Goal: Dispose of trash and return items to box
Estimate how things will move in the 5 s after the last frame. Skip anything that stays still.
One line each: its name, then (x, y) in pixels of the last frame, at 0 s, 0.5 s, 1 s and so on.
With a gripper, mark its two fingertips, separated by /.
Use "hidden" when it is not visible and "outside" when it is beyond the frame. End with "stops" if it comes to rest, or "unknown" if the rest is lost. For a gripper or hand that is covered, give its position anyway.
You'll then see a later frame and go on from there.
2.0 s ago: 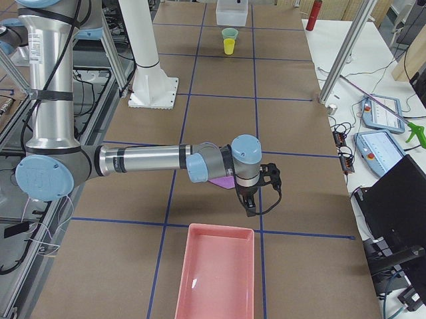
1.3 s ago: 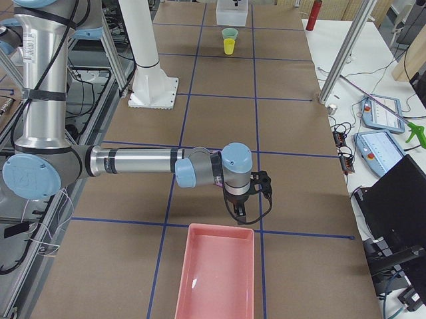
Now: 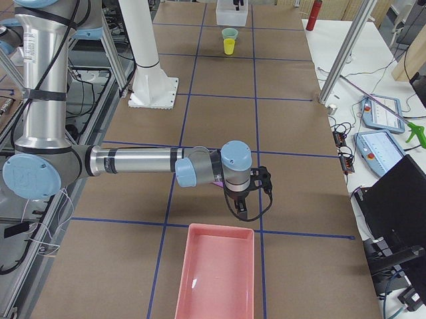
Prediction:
yellow cup: (229, 47) (229, 47) (229, 47) (229, 47) (229, 47) (233, 37) (237, 24) (239, 13) (240, 3) stops
robot's left gripper: (240, 14)/(235, 19) (237, 22)/(234, 26) (232, 36)/(230, 41) (228, 44)/(225, 49) (226, 48)/(225, 50) (226, 48)/(226, 48) (235, 31)/(235, 31) (242, 11)/(241, 11) (240, 7)/(239, 7) (235, 9)/(235, 9) (235, 10)/(235, 11)
robot's right gripper: (236, 194)/(241, 216) (234, 196)/(239, 218) (229, 196)/(234, 218) (228, 197)/(232, 219) (228, 197)/(232, 220) (228, 195)/(232, 217) (231, 181)/(234, 202) (233, 165)/(234, 184) (232, 160)/(233, 178) stops

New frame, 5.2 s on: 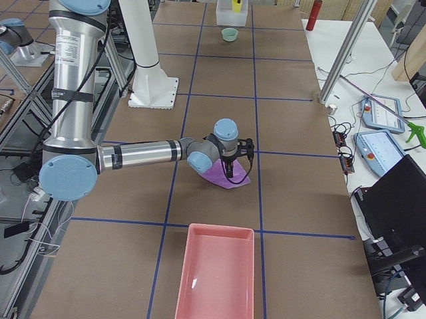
purple cloth: (225, 171) (225, 171) (225, 171) (225, 171) (225, 171) (225, 171) (225, 171) (225, 172) (225, 175) (225, 179) (224, 186)
robot's left gripper: (236, 11)/(236, 11) (235, 13)/(235, 13) (235, 16)/(234, 16) (234, 16)/(234, 16) (236, 15)/(233, 17) (241, 10)/(237, 13) (246, 5)/(242, 8) (247, 7)/(244, 10) stops
robot's right gripper: (229, 158)/(230, 175) (228, 157)/(230, 175) (229, 156)/(230, 174) (229, 156)/(230, 174) (229, 155)/(231, 173) (229, 155)/(231, 173) (229, 156)/(229, 173) (221, 153)/(222, 169) (215, 161)/(217, 172) (220, 165)/(221, 166) (222, 180)/(223, 181)

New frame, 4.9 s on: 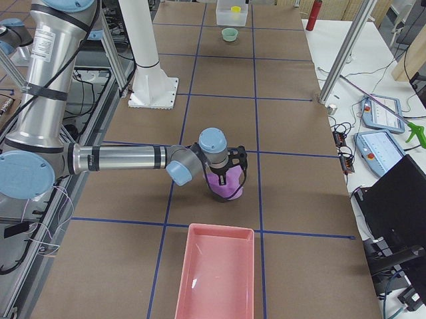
purple cloth: (225, 182) (221, 208) (219, 231) (218, 248) (217, 264) (215, 265) stops
light green bowl: (230, 35) (230, 35) (230, 35) (230, 35) (230, 35) (230, 35) (230, 35) (230, 35) (230, 34) (230, 34) (234, 23)
robot's left gripper: (247, 9)/(244, 12) (247, 11)/(244, 14) (247, 12)/(243, 15) (247, 12)/(243, 15) (247, 12)/(243, 16) (246, 18)/(243, 21) (244, 29)/(241, 33) (235, 33)/(231, 37) (231, 36)/(229, 38) (230, 37)/(230, 37) (232, 31)/(232, 31)
robot's right gripper: (223, 177)/(223, 178) (219, 197)/(220, 198) (214, 228)/(215, 229) (219, 249)/(220, 250) (219, 256)/(220, 259) (220, 247)/(222, 266) (225, 234)/(230, 261) (227, 231)/(232, 258) (226, 231)/(232, 258) (230, 225)/(235, 252) (235, 210)/(239, 234)

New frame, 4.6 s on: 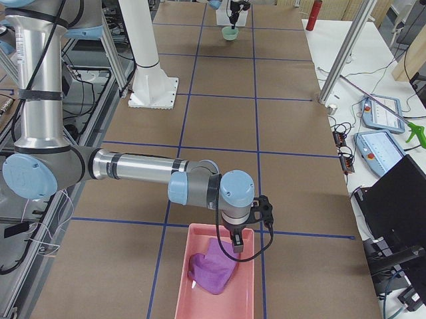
light green bowl: (230, 33) (235, 18) (240, 4) hidden hidden hidden (228, 2) (226, 4) stops
robot's left gripper: (230, 36)/(230, 36) (235, 26)/(234, 27) (241, 7)/(241, 7) outside (229, 1)/(229, 1) (226, 3)/(226, 3) (228, 3)/(228, 4) (227, 4)/(227, 4) stops
robot's right gripper: (232, 221)/(236, 246) (236, 205)/(240, 230) (237, 193)/(243, 215) (238, 184)/(245, 206) (237, 180)/(244, 201) (236, 179)/(243, 200) (233, 179)/(240, 200) (230, 178)/(237, 199) stops

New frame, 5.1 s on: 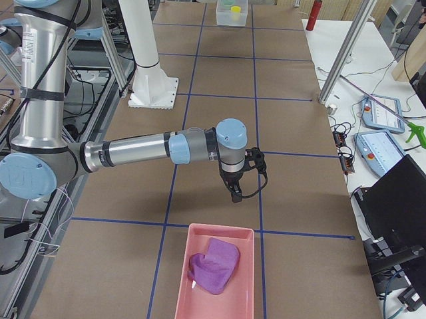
robot's left gripper: (226, 7)/(226, 7) (225, 9)/(225, 9) (224, 11)/(224, 11) (224, 12)/(224, 12) (223, 12)/(223, 13) (225, 12)/(224, 13) (231, 8)/(229, 11) (239, 1)/(237, 4) outside outside/(242, 1) (243, 2)/(242, 7)
robot's right gripper: (229, 179)/(235, 200) (229, 179)/(235, 200) (227, 180)/(234, 201) (224, 181)/(230, 202) (222, 182)/(228, 203) (221, 181)/(227, 202) (221, 179)/(227, 200) (221, 178)/(228, 199) (224, 175)/(230, 196) (229, 169)/(234, 190) (223, 177)/(226, 198)

